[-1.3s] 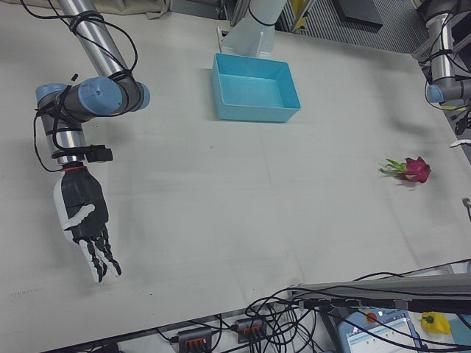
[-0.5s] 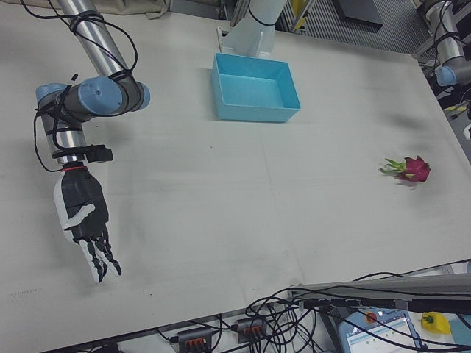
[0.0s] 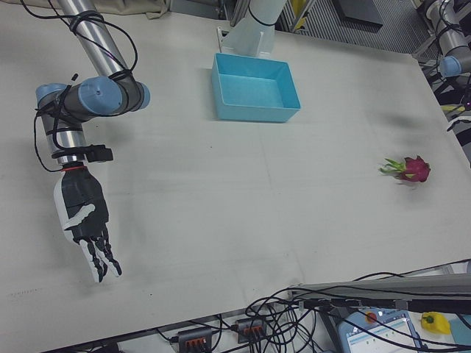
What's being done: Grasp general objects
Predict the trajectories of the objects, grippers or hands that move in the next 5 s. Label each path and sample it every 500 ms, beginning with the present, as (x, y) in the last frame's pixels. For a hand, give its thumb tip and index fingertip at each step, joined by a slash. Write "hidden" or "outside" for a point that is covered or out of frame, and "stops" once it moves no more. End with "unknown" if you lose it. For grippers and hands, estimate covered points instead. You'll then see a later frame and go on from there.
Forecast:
right robot hand: (447, 130)/(470, 162) (443, 133)/(465, 163) (439, 135)/(459, 163) (434, 137)/(452, 165) (424, 130)/(442, 169) (415, 130)/(433, 174) (408, 136)/(426, 180) (403, 143)/(421, 184) (404, 148)/(420, 186) (405, 154)/(419, 189) (409, 157)/(414, 184)

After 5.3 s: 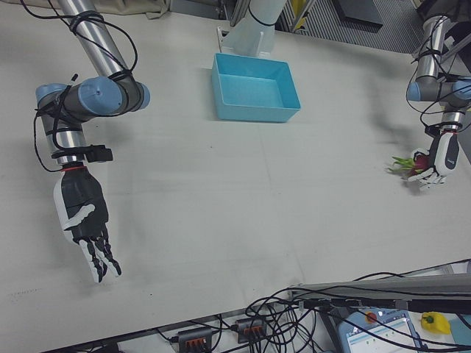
pink dragon fruit: (418, 164) (429, 156) (440, 147) (445, 132) (446, 111) (441, 93) (435, 75) (409, 66) (382, 56) (356, 48) (332, 42)
right robot hand: (414, 158)/(409, 179) (427, 150)/(427, 165) (440, 141)/(445, 151) (447, 124)/(456, 128) (449, 99)/(461, 99) (448, 78)/(460, 77) (446, 58)/(458, 56) (419, 50)/(427, 53) (392, 43)/(397, 49) (364, 36)/(365, 43) (336, 29)/(332, 34)

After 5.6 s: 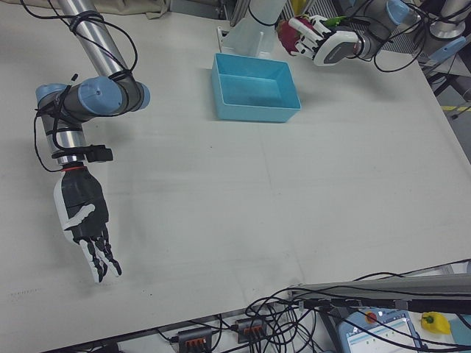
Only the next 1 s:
pink dragon fruit: (300, 33) (286, 66) (274, 94)
right robot hand: (300, 20)/(290, 23) (301, 23)/(287, 35) (302, 26)/(284, 46)

